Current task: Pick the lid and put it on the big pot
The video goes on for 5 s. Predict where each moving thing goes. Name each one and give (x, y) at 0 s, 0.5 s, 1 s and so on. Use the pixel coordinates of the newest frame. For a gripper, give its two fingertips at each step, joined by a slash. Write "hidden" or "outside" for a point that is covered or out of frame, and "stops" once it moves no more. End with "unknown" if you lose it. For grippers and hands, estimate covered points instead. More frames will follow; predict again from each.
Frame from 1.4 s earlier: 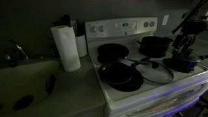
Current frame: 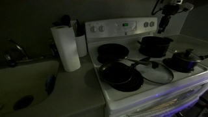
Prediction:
gripper: (162, 32)/(159, 34) (145, 29)/(145, 30) (135, 31)/(136, 31) (129, 29)/(129, 30) (120, 35)/(120, 37) (108, 37)/(109, 41) (105, 36)/(105, 39) (99, 36)/(98, 38) (93, 30)/(91, 32) (88, 27)/(87, 29) (88, 28)/(88, 28)

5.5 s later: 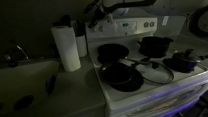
gripper: (90, 27)/(90, 27) (88, 25)/(88, 26) (89, 25)/(89, 25) (90, 24)/(90, 24) (92, 21)/(92, 21) (97, 21)/(97, 21) (95, 22)/(95, 22) (92, 22)/(92, 22) (93, 31)/(93, 31) (96, 38)/(96, 38) (106, 42)/(106, 42)

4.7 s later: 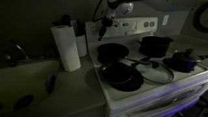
gripper: (99, 41)/(99, 41) (110, 42)/(110, 42) (120, 39)/(120, 39) (129, 34)/(129, 34) (128, 34)/(128, 34) (129, 35)/(129, 35) (130, 37)/(130, 37) (149, 43)/(149, 43) (168, 46)/(168, 47) (171, 43)/(168, 46) (169, 44)/(160, 46)

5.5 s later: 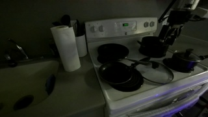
gripper: (169, 44)/(161, 46) (171, 48)/(157, 51) (178, 58)/(161, 60) (172, 57)/(158, 57) (163, 58)/(152, 57) (162, 61)/(150, 62) (165, 63)/(152, 64) (164, 67)/(152, 68) (163, 66)/(150, 66) (164, 67)/(151, 66) (159, 68)/(152, 67)

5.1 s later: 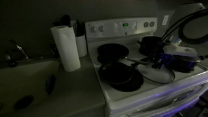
large glass lid with black knob: (156, 72) (156, 73) (164, 76) (170, 75) (177, 72) (175, 64) (172, 56) (169, 48) (167, 46) (164, 44) (163, 41)
gripper: (158, 68)/(153, 67) (157, 68)/(152, 67) (165, 70)/(159, 71) (170, 69)/(164, 70) (176, 66)/(169, 67) (178, 60)/(170, 62) (175, 53)/(168, 55) (170, 43)/(164, 44) (167, 36)/(161, 36) (166, 34)/(160, 34) (164, 39)/(159, 39)

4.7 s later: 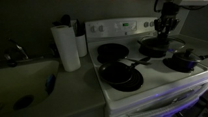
large glass lid with black knob: (163, 43) (164, 40) (160, 37) (159, 33) (160, 33) (156, 34) (155, 36) (156, 38) stops
gripper: (165, 37)/(159, 38) (166, 37)/(161, 37) (163, 33)/(158, 33) (161, 30)/(157, 29) (163, 30)/(159, 30) (158, 32)/(154, 32) (158, 34)/(154, 33) (158, 36)/(154, 36) (160, 37)/(155, 36) stops

